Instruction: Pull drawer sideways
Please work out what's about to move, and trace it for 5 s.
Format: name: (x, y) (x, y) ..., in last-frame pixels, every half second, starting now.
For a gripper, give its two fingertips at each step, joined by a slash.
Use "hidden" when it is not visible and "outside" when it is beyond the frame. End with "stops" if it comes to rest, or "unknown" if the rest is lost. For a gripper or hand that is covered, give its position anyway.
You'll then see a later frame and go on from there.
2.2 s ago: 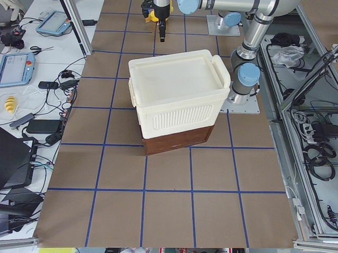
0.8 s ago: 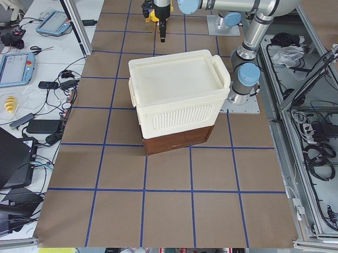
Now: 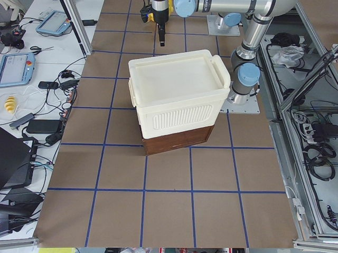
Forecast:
black robot gripper: (162, 46)/(162, 45) (164, 61)/(165, 59) (165, 75)/(168, 73) (163, 85)/(169, 83) (163, 90)/(171, 89) (164, 95)/(172, 94) (164, 98)/(173, 96) (166, 99)/(172, 97) stops

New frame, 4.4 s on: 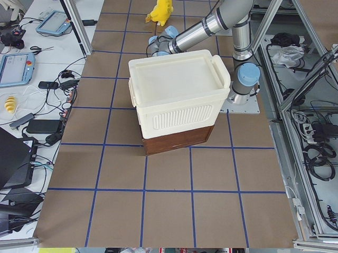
black robot gripper: (168, 99)/(170, 98) (168, 98)/(170, 97) (168, 97)/(170, 97) (168, 97)/(170, 96) (168, 96)/(170, 95) (168, 95)/(170, 94) (168, 93)/(170, 93) (168, 92)/(170, 92) (168, 91)/(170, 90) (167, 89)/(170, 89) (167, 87)/(169, 87)

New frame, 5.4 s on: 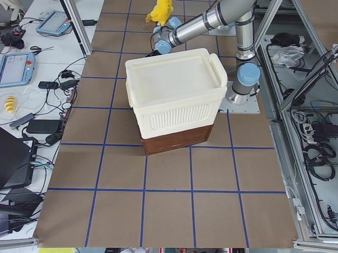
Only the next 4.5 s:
black robot gripper: (167, 86)/(169, 85) (167, 84)/(169, 83) (166, 82)/(169, 82) (165, 82)/(170, 81) (163, 81)/(171, 80) (164, 71)/(171, 69) (164, 59)/(170, 56) (165, 47)/(170, 44) (166, 44)/(170, 41) (168, 40)/(169, 38)

